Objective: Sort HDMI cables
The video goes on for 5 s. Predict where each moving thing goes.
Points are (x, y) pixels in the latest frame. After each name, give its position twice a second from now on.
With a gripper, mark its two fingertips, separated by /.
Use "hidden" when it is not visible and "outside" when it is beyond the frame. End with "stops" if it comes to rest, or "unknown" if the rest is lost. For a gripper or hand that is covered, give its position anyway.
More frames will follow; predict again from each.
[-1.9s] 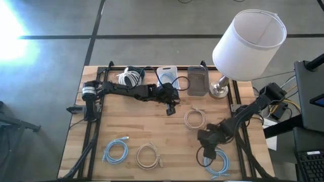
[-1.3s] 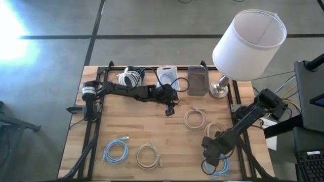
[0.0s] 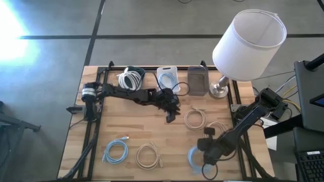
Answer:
coiled blue cable: (200, 158) (189, 141) (185, 134) (184, 132) (180, 130) (177, 126) (173, 111) (164, 91) (166, 82) (170, 79) (170, 79)
robot's left gripper: (180, 110)/(180, 113) (181, 127)/(180, 130) (179, 125)/(180, 129) (178, 124)/(179, 127) (178, 124)/(178, 124) (175, 122)/(175, 122) (169, 106)/(169, 107) (159, 78)/(160, 79) (171, 72)/(171, 72) (171, 69)/(171, 69) (165, 71)/(166, 72)
robot's right gripper: (201, 146)/(201, 145) (192, 129)/(192, 129) (190, 123)/(190, 122) (188, 120)/(188, 120) (186, 120)/(186, 120) (186, 127)/(188, 123) (189, 130)/(191, 126) (190, 130)/(191, 126) (190, 129)/(191, 126) (192, 128)/(194, 124) (192, 128)/(194, 125)

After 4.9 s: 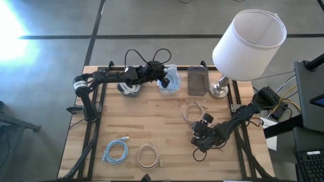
coiled blue cable: (116, 151) (116, 151) (116, 151) (116, 151) (116, 151) (116, 151) (116, 151) (119, 150) (135, 142) (153, 117) (162, 88)
robot's left gripper: (166, 71)/(167, 72) (159, 69)/(162, 71) (158, 70)/(162, 74) (164, 93)/(165, 97) (145, 121)/(146, 126) (128, 129)/(130, 134) (113, 139)/(113, 144) (119, 140)/(120, 144) (135, 133)/(136, 135) (148, 109)/(150, 111) (153, 80)/(155, 81)
robot's right gripper: (192, 128)/(194, 125) (192, 128)/(194, 125) (192, 128)/(194, 124) (189, 127)/(191, 122) (182, 123)/(183, 118) (180, 118)/(181, 114) (176, 114)/(177, 110) (176, 112)/(177, 108) (177, 113)/(178, 110) (177, 119)/(177, 117) (177, 122)/(177, 121)

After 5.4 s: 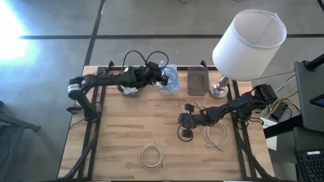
coiled beige cable: (194, 113) (194, 113) (194, 113) (194, 113) (194, 113) (194, 113) (194, 113) (194, 113) (194, 113) (198, 104) (196, 91)
robot's left gripper: (158, 71)/(160, 72) (157, 73)/(160, 74) (161, 72)/(164, 74) (165, 74)/(168, 76) (170, 82)/(172, 85) (171, 86)/(173, 89) (171, 86)/(173, 89) (171, 86)/(173, 89) (168, 89)/(170, 92) (165, 89)/(167, 93) (153, 83)/(156, 87)
robot's right gripper: (178, 122)/(178, 121) (180, 122)/(181, 121) (180, 122)/(181, 121) (182, 122)/(183, 121) (182, 124)/(182, 123) (183, 122)/(183, 121) (193, 121)/(193, 119) (191, 123)/(193, 120) (190, 123)/(190, 122) (192, 115)/(192, 114) (191, 102)/(191, 101)

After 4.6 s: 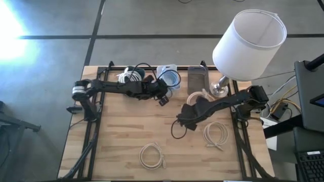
coiled beige cable: (198, 102) (195, 88) (198, 81) (194, 78) (193, 78) (195, 82) (192, 87) (189, 89) stops
translucent gray bin: (198, 81) (198, 81) (198, 81) (198, 81) (198, 81) (198, 81) (195, 85) (192, 87) stops
robot's left gripper: (162, 87)/(164, 90) (152, 83)/(155, 86) (147, 82)/(150, 85) stops
robot's right gripper: (194, 113)/(194, 112) (189, 99)/(189, 99) (188, 89)/(189, 89) (188, 87)/(188, 86) (186, 85)/(186, 84) (190, 89)/(190, 89) (187, 90)/(189, 87) (184, 96)/(186, 93) (194, 123)/(196, 120) (207, 138)/(209, 136) (207, 140)/(210, 138)

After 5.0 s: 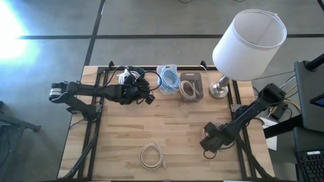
coiled beige cable: (215, 134) (211, 132) (202, 114) (201, 90) (196, 86) (191, 82) stops
robot's right gripper: (207, 140)/(210, 138) (206, 139)/(207, 138) (196, 124)/(196, 123) (193, 98)/(193, 98) (188, 92)/(188, 91) (184, 90)/(184, 89) (184, 90)/(185, 88) (183, 85)/(185, 82) (192, 95)/(192, 95) (187, 96)/(187, 96) (176, 113)/(176, 113)

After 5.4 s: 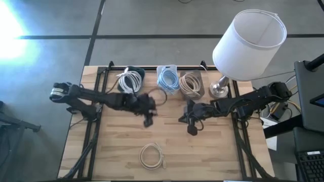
coiled beige cable: (152, 156) (152, 156) (152, 158) (153, 160) (153, 161) (153, 160) (154, 155) (163, 143) (170, 132) (173, 126) (174, 125)
robot's left gripper: (157, 107)/(158, 111) (149, 136)/(149, 140) (151, 140)/(151, 144) (152, 145)/(152, 149) (152, 148)/(152, 152) (152, 149)/(152, 152) (155, 144)/(155, 145) (161, 131)/(161, 131) (167, 120)/(168, 121) (169, 114)/(169, 114) (172, 113)/(172, 114)

